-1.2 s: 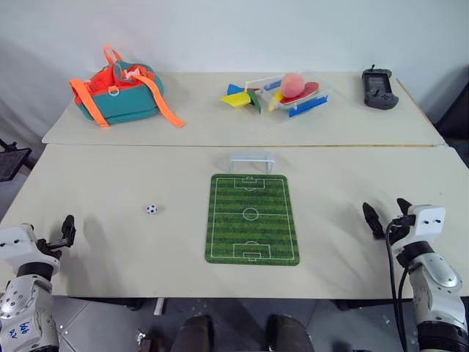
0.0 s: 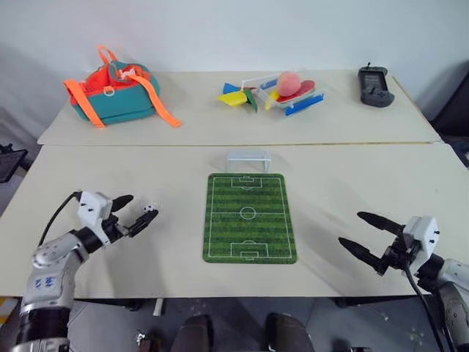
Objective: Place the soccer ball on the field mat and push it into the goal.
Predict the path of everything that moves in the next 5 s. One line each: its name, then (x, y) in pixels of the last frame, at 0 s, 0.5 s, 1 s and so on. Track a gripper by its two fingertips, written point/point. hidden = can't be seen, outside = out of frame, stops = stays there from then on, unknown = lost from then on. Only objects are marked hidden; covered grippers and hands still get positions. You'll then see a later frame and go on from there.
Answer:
small black and white soccer ball: (149, 210) (153, 209) (174, 213) (230, 229) (250, 247) (253, 251) (253, 251) (253, 250) (255, 232) (258, 190) (260, 164)
left gripper: (133, 197)/(158, 211) (148, 198)/(164, 211) (180, 208)/(187, 216) (236, 223)/(241, 236) (257, 242)/(260, 256) (260, 245)/(262, 260) (261, 245)/(263, 259) (262, 244)/(263, 258) (261, 240)/(261, 246) (260, 209)/(261, 214) (259, 190)/(261, 195)
right gripper: (357, 213)/(339, 238) (365, 216)/(344, 241) (364, 213)/(344, 238) (361, 221)/(346, 250) (363, 226)/(348, 255) (367, 224)/(351, 253) (368, 223)/(352, 252) (369, 221)/(353, 251) (371, 222)/(356, 253) (374, 227)/(356, 255) (375, 230)/(357, 257)

